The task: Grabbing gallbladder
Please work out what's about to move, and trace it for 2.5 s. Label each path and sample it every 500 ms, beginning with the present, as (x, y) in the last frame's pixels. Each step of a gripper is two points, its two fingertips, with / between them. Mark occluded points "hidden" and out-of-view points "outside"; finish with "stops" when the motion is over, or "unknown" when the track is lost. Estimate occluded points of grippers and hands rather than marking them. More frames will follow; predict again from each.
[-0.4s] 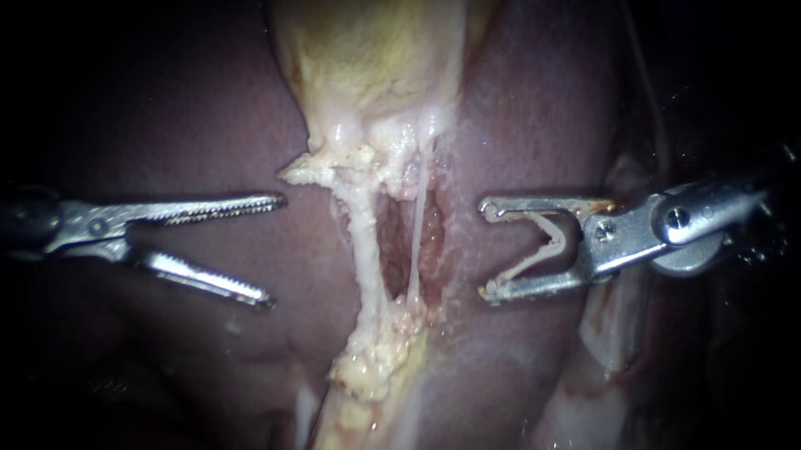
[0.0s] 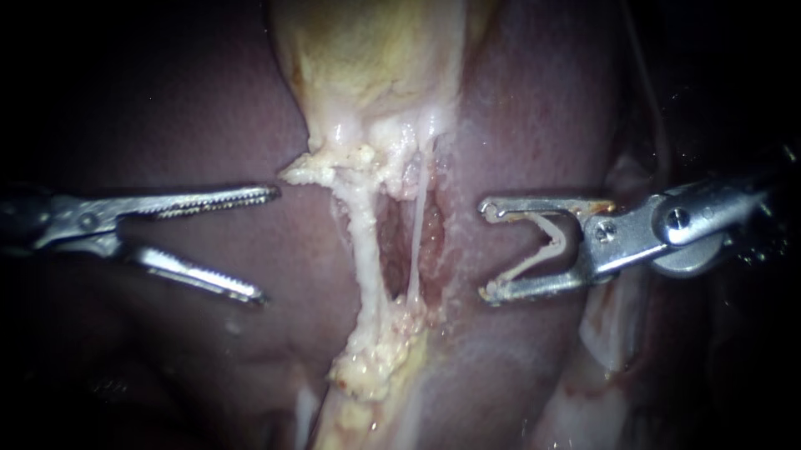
yellowish gallbladder: (373, 81) (377, 78) (381, 76) (379, 77) (365, 77) (354, 75)
left gripper: (278, 193)/(264, 300) (307, 146)/(307, 253) (332, 125)/(338, 201) (328, 144)/(328, 157) (284, 129)/(284, 144) (254, 111)/(255, 126)

